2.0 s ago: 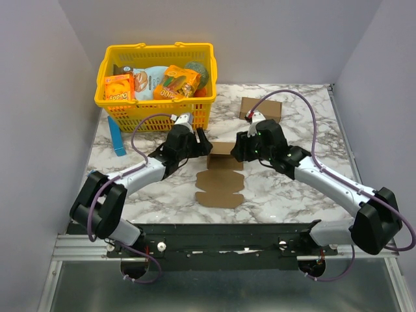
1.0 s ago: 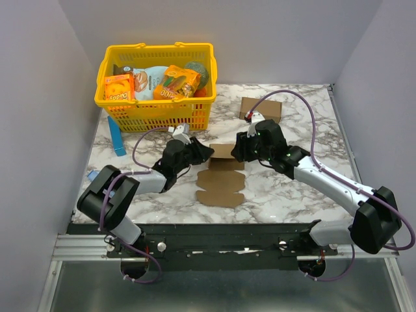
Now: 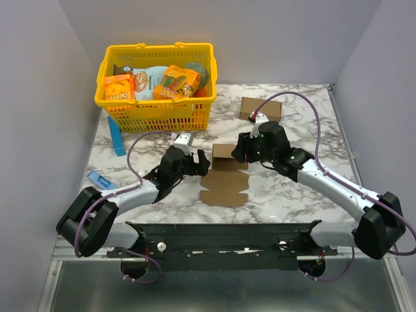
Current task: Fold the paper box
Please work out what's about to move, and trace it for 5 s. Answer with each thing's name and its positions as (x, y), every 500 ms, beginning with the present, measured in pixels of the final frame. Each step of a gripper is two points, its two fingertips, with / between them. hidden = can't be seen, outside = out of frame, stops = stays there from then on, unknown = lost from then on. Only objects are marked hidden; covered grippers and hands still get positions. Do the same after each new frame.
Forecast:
unfolded brown cardboard box: (225, 176) (225, 176) (226, 175) (227, 174) (227, 173) (229, 171) (229, 170) (226, 169) (227, 169) stops
robot's left gripper: (192, 159)/(210, 162) (197, 164)/(215, 170) (204, 155)/(218, 159) (210, 154)/(216, 156) (211, 154)/(215, 155) (211, 154)/(214, 155) (209, 154)/(216, 156) (198, 150)/(218, 156) (190, 145)/(208, 145) (198, 148)/(213, 147) (203, 147)/(214, 146)
robot's right gripper: (232, 153)/(243, 151) (232, 156)/(244, 154) (233, 154)/(246, 152) (236, 152)/(249, 151) (229, 150)/(240, 151) (227, 149)/(235, 151) (227, 146)/(228, 147) (232, 150)/(241, 152) (238, 158)/(247, 158) (236, 158)/(245, 158) (234, 155)/(242, 155)

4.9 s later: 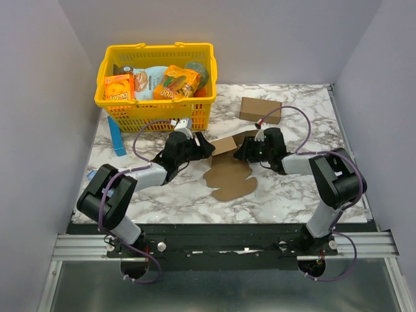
unfolded brown cardboard box: (230, 167) (227, 167) (224, 167) (225, 166) (225, 164) (225, 164) (225, 164) (222, 165) (216, 167) (214, 168) (218, 169)
robot's right gripper: (234, 155)/(242, 155) (234, 155)/(238, 154) (229, 157)/(231, 157) (225, 161)/(231, 158) (240, 154)/(253, 149) (245, 140)/(258, 132) (247, 144)/(257, 135) (243, 148)/(245, 147) (241, 157)/(242, 156) (236, 159)/(240, 157) (242, 160)/(253, 155)

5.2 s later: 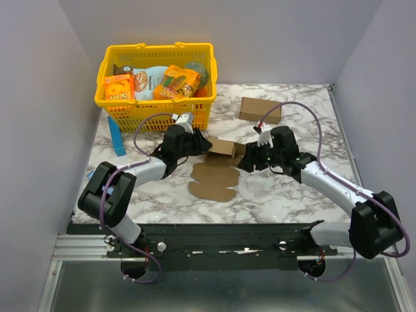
robot's right gripper: (238, 165)/(248, 162) (233, 168)/(243, 168) (232, 161)/(239, 161) (227, 159)/(231, 158) (223, 156)/(230, 155) (220, 157)/(227, 156) (218, 156)/(226, 156) (230, 170)/(240, 167) (253, 139)/(265, 138) (256, 154)/(264, 154) (243, 164)/(249, 163)

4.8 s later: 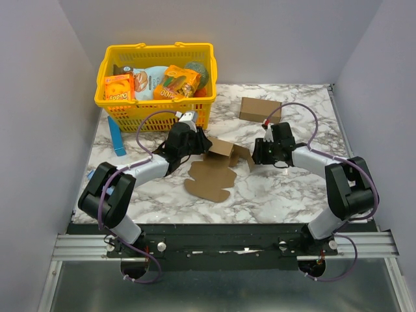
unfolded brown cardboard box: (216, 168) (215, 168) (215, 168) (216, 168) (216, 169) (224, 171) (229, 172) (229, 171) (231, 170) stops
robot's left gripper: (205, 143)/(211, 143) (206, 143)/(211, 143) (206, 143)/(212, 143) (206, 143)/(211, 143) (207, 144)/(212, 144) (209, 148)/(215, 147) (210, 151)/(216, 151) (210, 151)/(216, 151) (210, 151)/(215, 151) (206, 149)/(212, 149) (205, 149)/(211, 149)
robot's right gripper: (249, 162)/(256, 162) (241, 165)/(247, 164) (245, 164)/(257, 161) (248, 159)/(254, 158) (242, 163)/(243, 163) (238, 163)/(238, 163) (232, 160)/(236, 159) (228, 164)/(237, 160) (222, 164)/(230, 158) (226, 163)/(233, 155) (246, 150)/(258, 146)

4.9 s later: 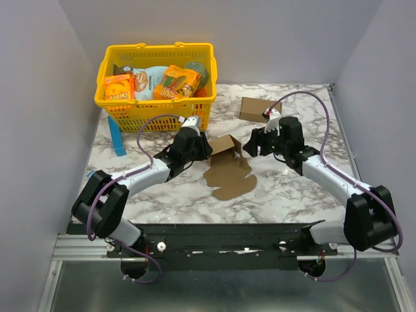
robot's left gripper: (205, 149)/(211, 149) (205, 149)/(211, 149) (204, 149)/(210, 149) (204, 148)/(210, 148) (204, 148)/(210, 149) (204, 148)/(210, 149) (204, 150)/(212, 150) (188, 138)/(208, 139) (190, 151)/(209, 157) (199, 153)/(215, 158) (208, 154)/(218, 156)
robot's right gripper: (243, 148)/(254, 144) (243, 149)/(254, 143) (233, 152)/(241, 143) (225, 153)/(234, 144) (222, 155)/(231, 147) (222, 150)/(227, 146) (223, 148)/(227, 146) (226, 145)/(228, 144) (231, 149)/(233, 149) (235, 151)/(237, 151) (237, 149)/(239, 149)

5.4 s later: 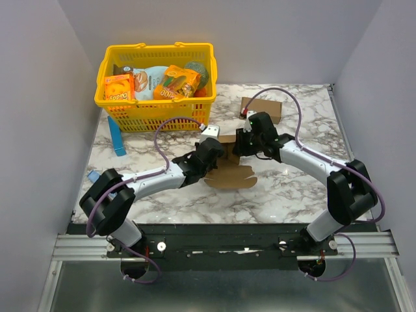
unfolded brown cardboard box: (229, 163) (227, 163) (230, 163) (234, 164) (235, 163) (235, 163) (234, 164) (234, 163) (237, 162) (238, 170) (238, 173)
robot's left gripper: (211, 156)/(213, 156) (210, 157)/(211, 157) (212, 158)/(213, 158) (215, 157)/(215, 157) (216, 156)/(216, 156) (216, 156)/(216, 156) (215, 158)/(215, 158) (213, 158)/(213, 158) (201, 151)/(222, 153) (189, 162)/(209, 164) (198, 172)/(213, 175)
robot's right gripper: (234, 151)/(240, 150) (229, 151)/(238, 150) (232, 151)/(236, 151) (239, 149)/(240, 149) (241, 149)/(241, 149) (242, 148)/(242, 148) (242, 151)/(242, 151) (241, 152)/(241, 152) (248, 152)/(248, 152) (244, 162)/(244, 162) (246, 161)/(246, 161)

